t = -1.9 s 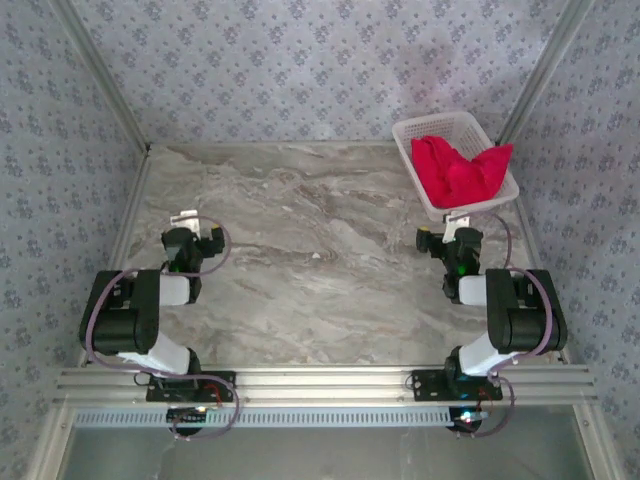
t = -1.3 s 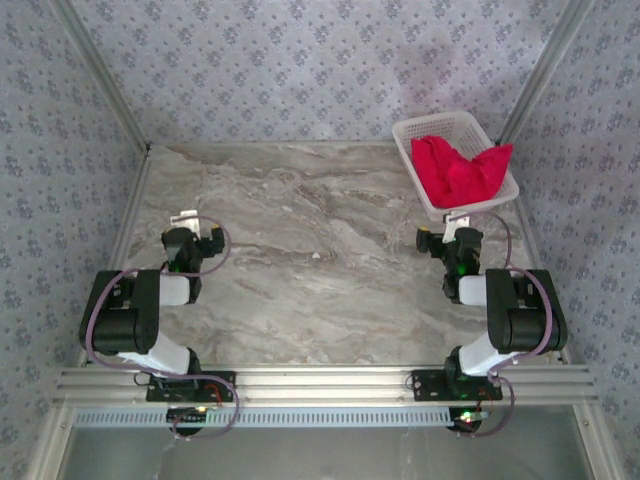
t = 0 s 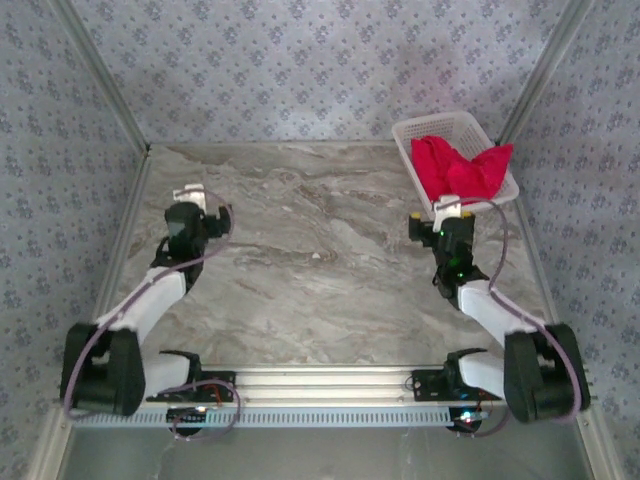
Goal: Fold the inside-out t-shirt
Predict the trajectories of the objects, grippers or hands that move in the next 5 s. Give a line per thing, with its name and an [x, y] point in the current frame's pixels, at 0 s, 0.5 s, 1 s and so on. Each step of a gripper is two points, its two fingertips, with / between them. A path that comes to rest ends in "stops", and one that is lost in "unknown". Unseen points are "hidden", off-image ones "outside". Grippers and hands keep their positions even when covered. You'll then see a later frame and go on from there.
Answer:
robot's left gripper: [185, 210]/[221, 206] [182, 258]/[214, 241] [183, 255]/[214, 237] [186, 257]/[217, 240] stops
robot's right gripper: [420, 214]/[457, 213] [463, 158]/[488, 180] [444, 159]/[463, 176] [446, 175]/[455, 186] [447, 188]/[447, 188] [454, 163]/[474, 174] [429, 178]/[460, 192] [432, 183]/[455, 195] [415, 179]/[434, 190] [404, 182]/[428, 200] [401, 174]/[422, 193]

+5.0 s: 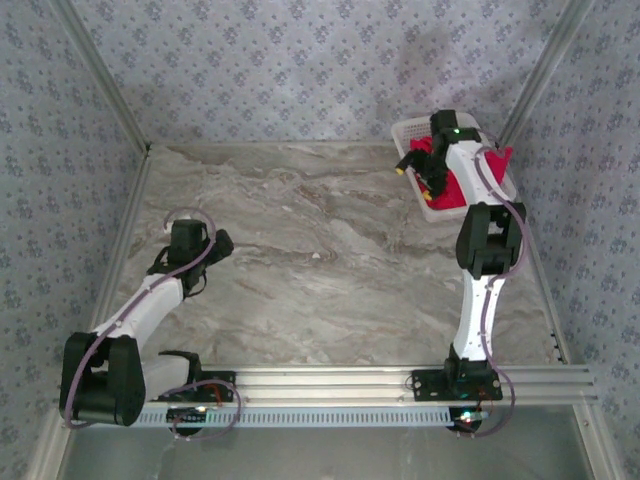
red t-shirt: [456, 177] [439, 181] [439, 181] [438, 180] [435, 178] [397, 197] [351, 222] [305, 247] stops
white plastic basket: [453, 166] [434, 170] [434, 170] [434, 170] [434, 170] [434, 170] [434, 170] [434, 170] [454, 170] [474, 170] [486, 170]
robot's left gripper: [191, 256]/[221, 239] [191, 256]/[222, 239] [191, 255]/[222, 239] [193, 255]/[223, 239] [194, 252]/[224, 236] [198, 234]/[227, 217] [201, 227]/[228, 212] [194, 248]/[223, 232] [237, 268]/[267, 258] [208, 267]/[230, 250] [198, 266]/[218, 249]
robot's right gripper: [402, 174]/[423, 193] [392, 162]/[414, 179] [445, 177]/[472, 187] [462, 190]/[464, 190] [451, 161]/[452, 162] [453, 67]/[453, 67] [299, 76]/[300, 76] [288, 157]/[310, 162] [349, 152]/[371, 160] [371, 167]/[390, 175] [391, 167]/[412, 175]

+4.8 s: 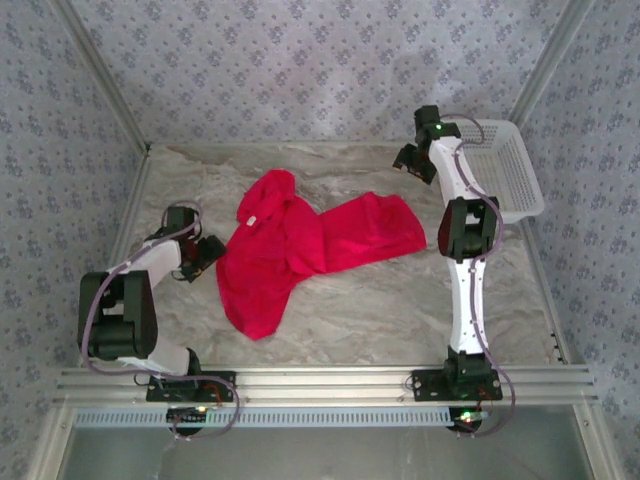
red t-shirt: [304, 247] [304, 247] [303, 247] [301, 246] [304, 229] [310, 221] [302, 235] [302, 236] [301, 234] [297, 233] [291, 230]
robot's left gripper: [200, 270]/[220, 253] [211, 290]/[233, 272] [215, 307]/[231, 293] [222, 291]/[222, 291] [195, 225]/[195, 225] [167, 180]/[167, 180] [200, 227]/[200, 227] [201, 226]/[201, 226] [201, 224]/[201, 224] [184, 166]/[184, 166] [188, 215]/[188, 215]
robot's right gripper: [400, 168]/[418, 178] [378, 208]/[402, 214] [372, 248]/[391, 253] [378, 246]/[379, 247] [389, 184]/[389, 184] [398, 170]/[398, 171] [382, 199]/[400, 206] [397, 224]/[419, 232] [402, 214]/[403, 214] [402, 154]/[420, 163] [383, 216]/[401, 222]

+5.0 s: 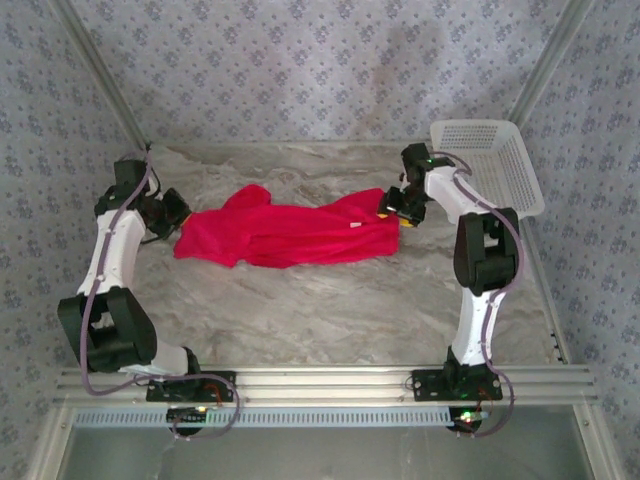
red t-shirt: [291, 230] [295, 222] [299, 214] [289, 177] [275, 164] [284, 224] [292, 234] [295, 237] [303, 245] [311, 252] [310, 252]
robot's left gripper: [188, 215]/[188, 215] [187, 214]/[187, 214] [185, 206]/[185, 206] [151, 107]/[151, 107] [108, 89]/[108, 89] [206, 279]/[206, 279] [187, 256]/[195, 247] [228, 243]/[234, 236] [267, 196]/[273, 191] [266, 191]/[275, 185] [234, 232]/[245, 223]
robot's right gripper: [383, 215]/[401, 222] [384, 221]/[398, 226] [391, 203]/[391, 203] [417, 87]/[418, 87] [432, 93]/[433, 93] [403, 265]/[404, 265] [384, 214]/[403, 221] [338, 202]/[351, 208] [315, 272]/[328, 274] [344, 233]/[362, 238] [356, 181]/[373, 190]

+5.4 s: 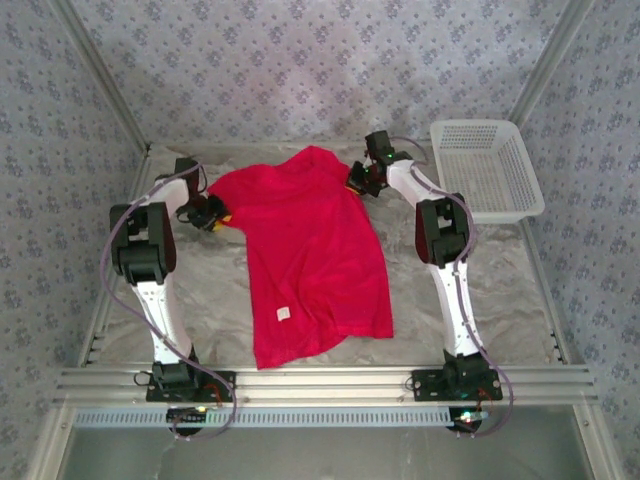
red t-shirt: [308, 251] [301, 244] [301, 244] [301, 244] [302, 244] [304, 239] [305, 235] [307, 229] [310, 200] [305, 198] [307, 206]
robot's left gripper: [221, 225]/[227, 220] [217, 200]/[218, 199] [216, 239]/[229, 233] [266, 303]/[285, 303] [284, 304]/[284, 304] [296, 234]/[296, 234] [293, 216]/[293, 216] [295, 200]/[295, 200] [321, 174]/[321, 174] [301, 166]/[301, 166] [241, 167]/[241, 167]
robot's right gripper: [349, 187]/[350, 188] [369, 165]/[372, 166] [357, 237]/[378, 239] [360, 258]/[379, 262] [358, 259]/[375, 262] [375, 242]/[386, 245] [338, 277]/[348, 278] [299, 239]/[303, 241] [290, 180]/[312, 200] [295, 195]/[300, 201] [324, 210]/[324, 210]

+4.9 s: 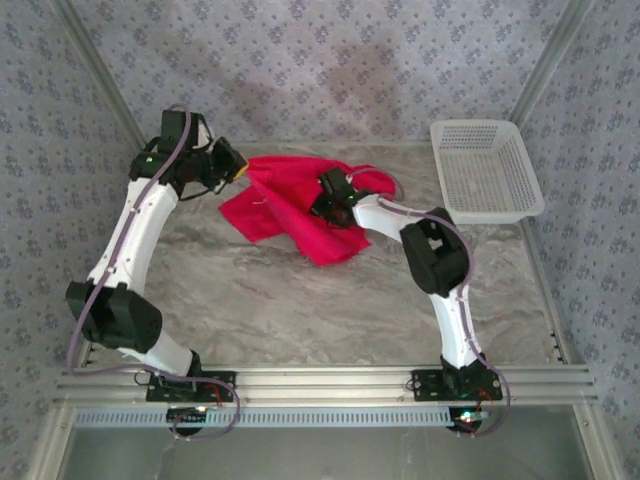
red t-shirt: [307, 205] [309, 213] [311, 218] [316, 236] [318, 239] [319, 234] [323, 220] [332, 229] [330, 229] [322, 204] [338, 229]
robot's left gripper: [246, 166]/[246, 166] [233, 187]/[233, 187] [224, 233]/[224, 233] [256, 208]/[269, 201] [318, 223]/[336, 222] [319, 172]/[319, 172] [257, 181]/[257, 181] [281, 209]/[281, 209] [268, 210]/[268, 210] [270, 183]/[270, 183] [273, 197]/[282, 191]
robot's right gripper: [320, 212]/[321, 213] [323, 188]/[323, 189] [358, 151]/[359, 151] [369, 212]/[370, 212] [369, 208]/[369, 209] [390, 217]/[391, 217] [408, 245]/[409, 245] [348, 219]/[365, 221] [332, 226]/[333, 226] [351, 156]/[352, 156] [383, 190]/[397, 196]

